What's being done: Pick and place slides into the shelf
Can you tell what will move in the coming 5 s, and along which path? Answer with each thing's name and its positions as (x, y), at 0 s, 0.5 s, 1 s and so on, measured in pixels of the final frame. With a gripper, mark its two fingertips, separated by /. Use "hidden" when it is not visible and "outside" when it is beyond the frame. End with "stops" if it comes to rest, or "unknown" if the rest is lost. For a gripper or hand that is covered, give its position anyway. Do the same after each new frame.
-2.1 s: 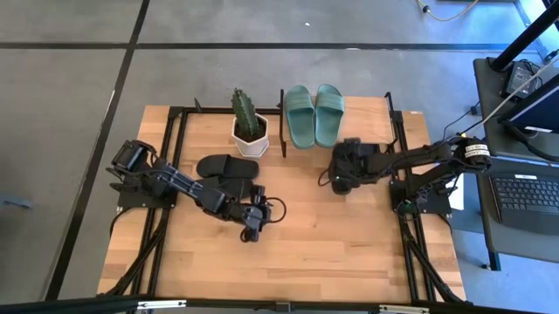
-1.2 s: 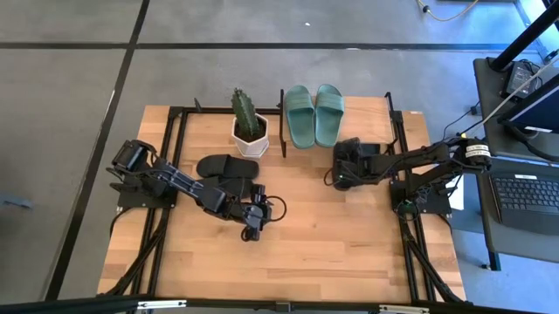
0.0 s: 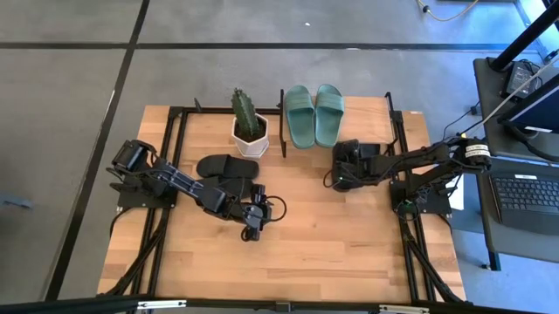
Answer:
black slide sandal: (343, 162) (341, 164) (341, 163) (341, 163) (343, 159) (345, 149) (346, 142) stops
robot's left gripper: (273, 206)/(272, 219) (273, 206)/(272, 219) (273, 206)/(272, 220) (273, 206)/(272, 220) (273, 206)/(272, 220) (273, 206)/(272, 220) (273, 206)/(272, 220) (273, 206)/(272, 220) (273, 206)/(272, 220) (273, 208)/(272, 221) (261, 188)/(265, 201)
robot's right gripper: (346, 161)/(344, 152) (342, 166)/(341, 155) (334, 209)/(333, 197) (336, 217)/(336, 206) (332, 201)/(333, 190) (334, 186)/(337, 175) (340, 178)/(343, 167) (342, 177)/(346, 167) (335, 186)/(337, 175) (328, 183)/(328, 171) (331, 186)/(331, 174)

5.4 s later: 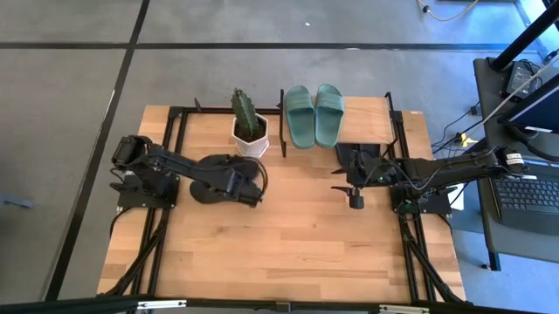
black slide sandal: (228, 167) (227, 167) (225, 167) (228, 171) (251, 187) (273, 203) (290, 204) (304, 194) (317, 185) (320, 182) (320, 180)
robot's left gripper: (229, 166)/(239, 173) (220, 164)/(230, 169) (212, 164)/(221, 168) (214, 165)/(214, 165) (218, 161)/(219, 161) (264, 188)/(264, 188) (294, 190)/(294, 190) (312, 181)/(312, 181) (315, 171)/(315, 171) stops
robot's right gripper: (331, 187)/(331, 174) (332, 187)/(332, 175) (332, 187)/(332, 175) (332, 187)/(333, 175) (332, 187)/(333, 175) (333, 195)/(332, 183) (340, 210)/(338, 199) stops

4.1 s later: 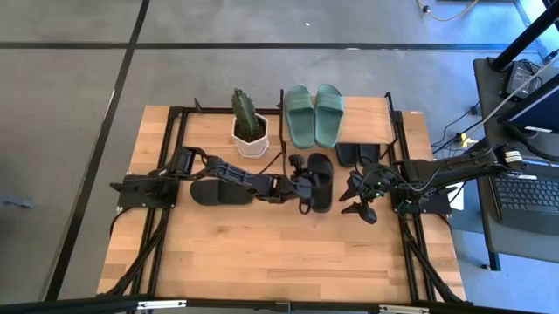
robot's left gripper: (316, 171)/(316, 171) (316, 168)/(316, 168) (316, 167)/(317, 170) (317, 168)/(318, 174) (318, 173)/(319, 182) (304, 191)/(302, 201) (300, 235)/(295, 243) (308, 220)/(303, 228) (315, 203)/(312, 212) (315, 203)/(312, 212) (315, 197)/(313, 206)

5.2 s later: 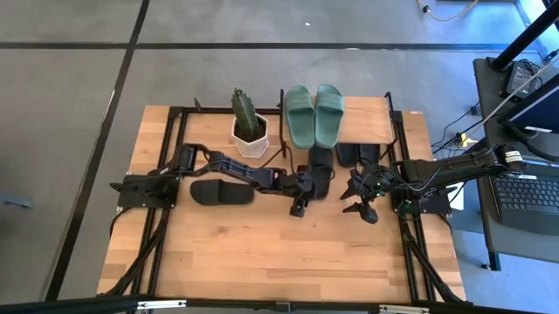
black slide sandal: (320, 169) (322, 150) (322, 150) (322, 150) (322, 150) (323, 148) (323, 145) (324, 140) stops
robot's left gripper: (315, 190)/(314, 199) (319, 168)/(319, 177) (322, 166)/(322, 175) (309, 179)/(307, 189) (266, 170)/(266, 181) (255, 172)/(256, 182) (255, 172)/(256, 182) (255, 172)/(256, 182) (255, 173)/(256, 183) (235, 172)/(240, 180) (218, 188)/(226, 194)
robot's right gripper: (343, 211)/(340, 200) (342, 210)/(340, 199) (342, 210)/(340, 199) (336, 206)/(334, 194) (325, 196)/(324, 184) (322, 195)/(322, 184) (321, 184)/(323, 173) (322, 176)/(324, 166) (316, 183)/(317, 173) (326, 181)/(326, 170) (326, 182)/(326, 170)

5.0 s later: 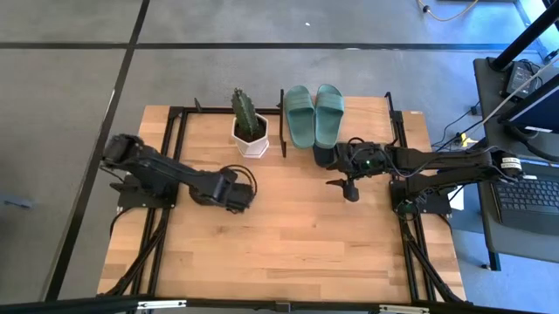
black slide sandal: (220, 193) (212, 193) (211, 193) (211, 193) (210, 197) (210, 199) (210, 199) (233, 198) (266, 195) (292, 189) (297, 182)
robot's left gripper: (218, 188)/(226, 194) (210, 189)/(217, 195) (205, 186)/(213, 192) (201, 187)/(209, 192) (192, 192)/(200, 197) (194, 192)/(202, 197) (198, 194)/(199, 195) (217, 196)/(217, 196) (267, 177)/(267, 177) (297, 177)/(297, 177) (296, 168)/(296, 168)

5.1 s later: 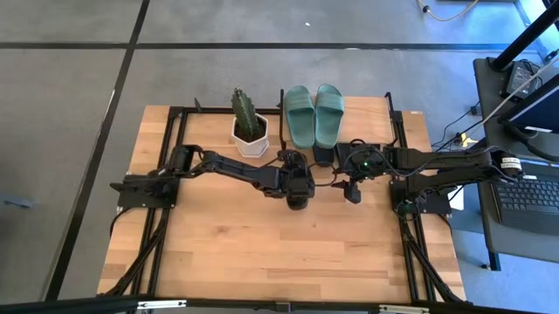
black slide sandal: (297, 181) (296, 184) (298, 184) (298, 185) (298, 185) (298, 185) (298, 185) (298, 185) (298, 181) (298, 171) (298, 159)
robot's left gripper: (297, 168)/(297, 168) (299, 171)/(299, 171) (301, 170)/(301, 172) (301, 173)/(302, 179) (299, 169)/(301, 178) (293, 199)/(293, 210) (291, 223)/(290, 234) (304, 225)/(304, 234) (302, 218)/(304, 227) (303, 202)/(305, 211) (304, 185)/(306, 194)

